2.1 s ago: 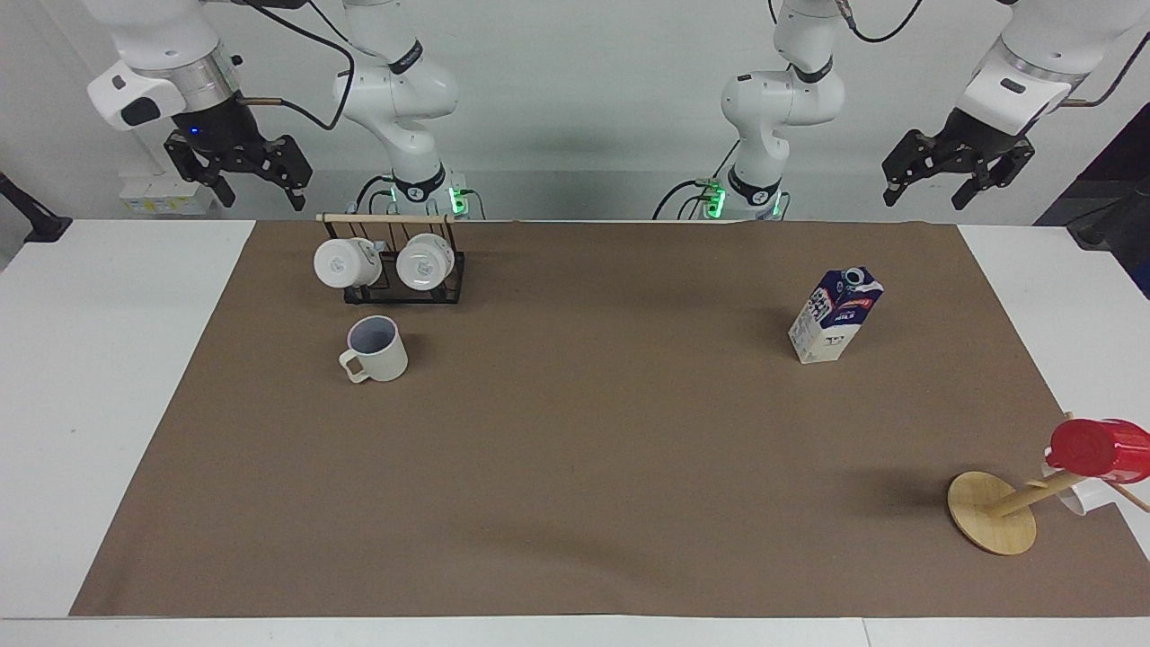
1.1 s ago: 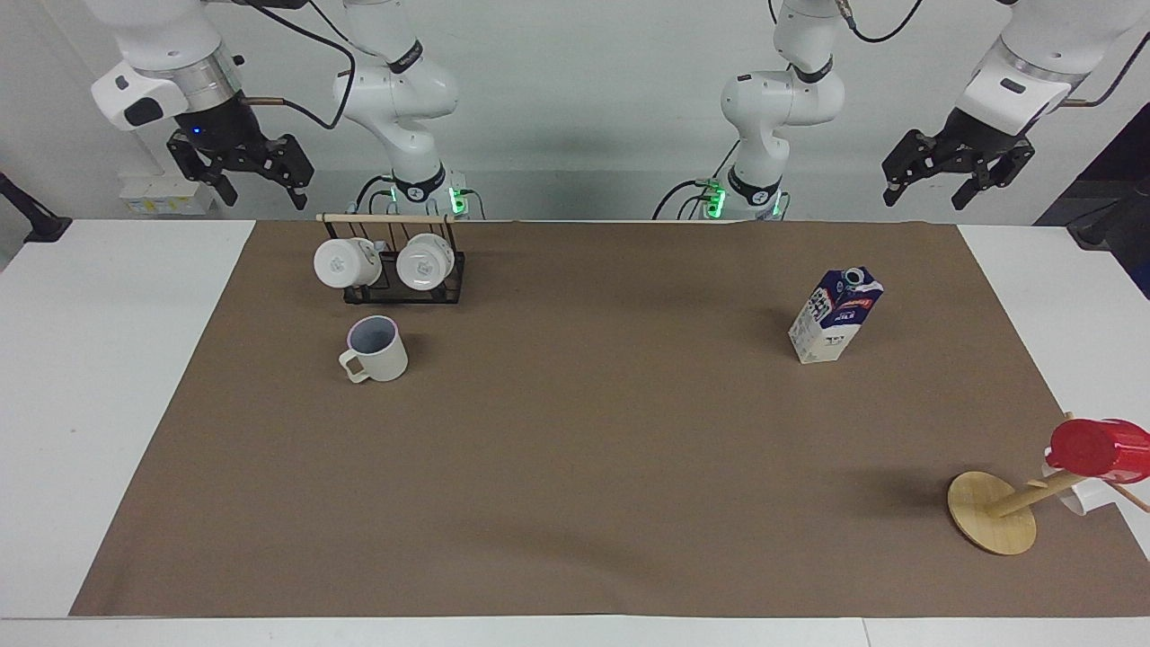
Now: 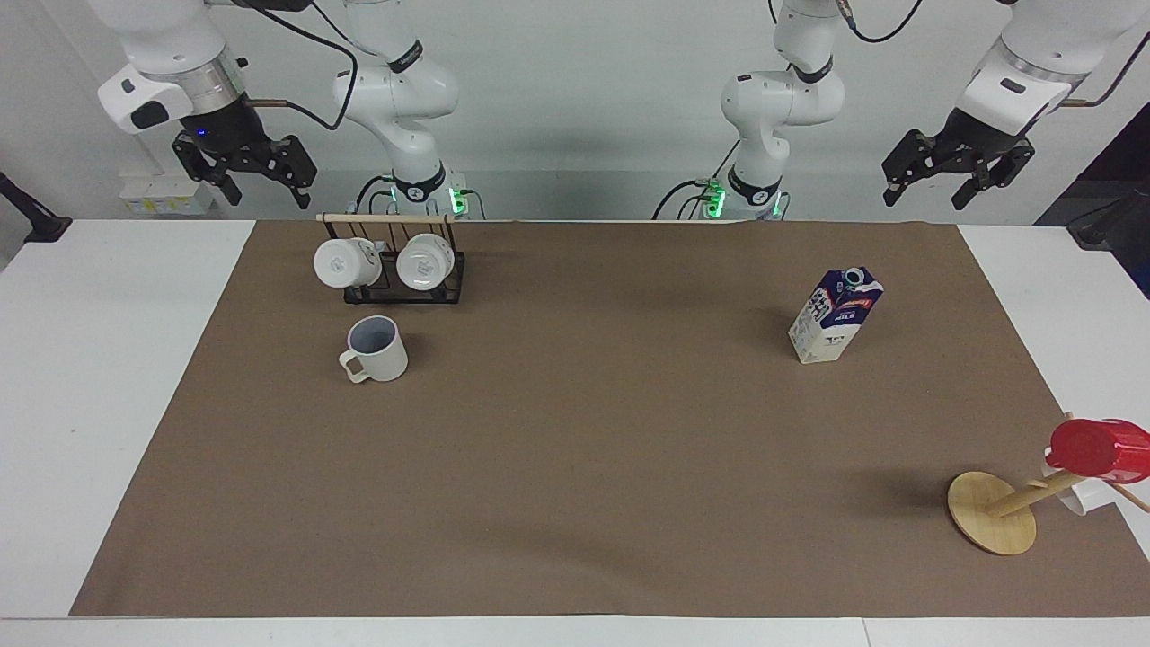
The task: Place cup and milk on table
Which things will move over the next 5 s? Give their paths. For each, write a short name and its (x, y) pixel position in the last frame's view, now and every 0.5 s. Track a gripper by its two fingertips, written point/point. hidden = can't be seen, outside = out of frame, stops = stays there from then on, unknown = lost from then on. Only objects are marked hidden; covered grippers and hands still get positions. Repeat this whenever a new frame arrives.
left gripper: (237, 203)/(305, 208) (237, 203)/(305, 208) (239, 203)/(307, 208) (241, 206)/(308, 211) (258, 226)/(325, 229) (300, 270)/(366, 271) (325, 300)/(390, 300) (350, 324)/(408, 324) (368, 343)/(422, 343) (369, 344)/(420, 345) (374, 347)/(407, 351)
right gripper: (888, 203)/(958, 207) (888, 203)/(958, 207) (889, 203)/(958, 207) (891, 203)/(960, 207) (894, 203)/(963, 206) (901, 203)/(969, 204) (902, 201)/(971, 203) (899, 205)/(966, 209) (862, 235)/(923, 237) stops

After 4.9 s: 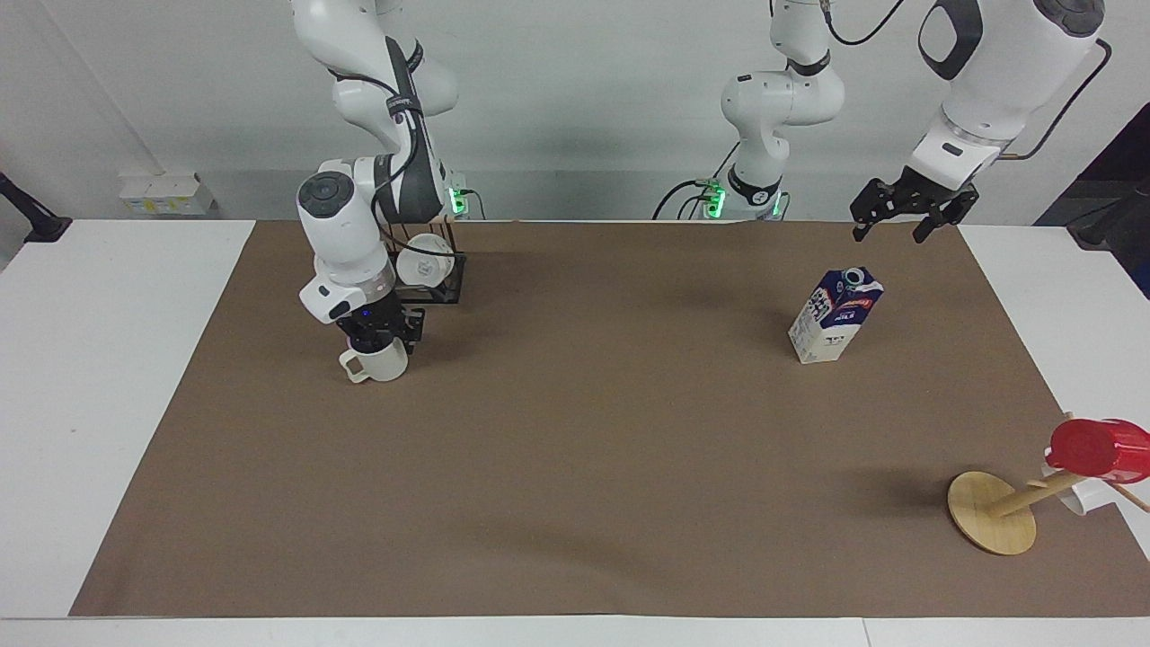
white mug with blue interior: (374, 349) (374, 349) (375, 359) (397, 357) (444, 341) (517, 336) (551, 335) (570, 334) stops
left gripper: (372, 347)/(410, 350) (379, 349)/(401, 354) (386, 354)/(398, 359) (411, 349)/(420, 354) (459, 336)/(468, 341) (535, 335)/(544, 340) (567, 336)/(576, 341) (587, 336)/(595, 341) (585, 336)/(603, 345) (569, 336)/(608, 352) (527, 320)/(578, 341)
right gripper: (857, 239)/(918, 241) (857, 239)/(918, 241) (857, 239)/(918, 241) (857, 239)/(918, 241) (855, 240)/(915, 242) (841, 249)/(898, 251) (833, 264)/(888, 266) (828, 280)/(878, 280) (831, 285)/(869, 285) stops

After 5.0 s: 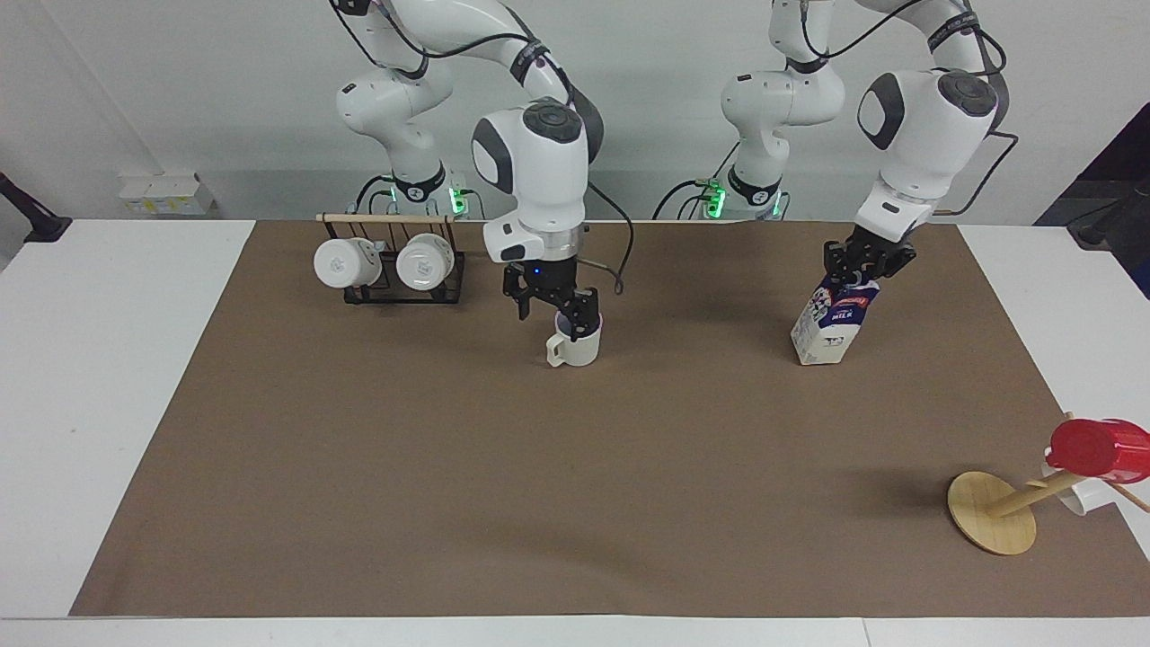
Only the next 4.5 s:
blue and white milk carton: (834, 316) (784, 310) (686, 300) (650, 307) stops
left gripper: (523, 318)/(575, 340) (473, 302)/(530, 320) (353, 280)/(415, 288) (261, 261)/(325, 263) (230, 255)/(295, 257) (256, 244)/(323, 247) (242, 220)/(312, 226) (236, 195)/(308, 200) (240, 201)/(311, 206) (241, 204)/(313, 210)
right gripper: (837, 284)/(868, 284) (783, 278)/(813, 278) (682, 264)/(712, 264) (643, 271)/(674, 271) (634, 279)/(672, 275) (661, 246)/(717, 239) (720, 234)/(779, 229) (852, 216)/(914, 214) (872, 202)/(936, 202) (883, 200)/(947, 200)

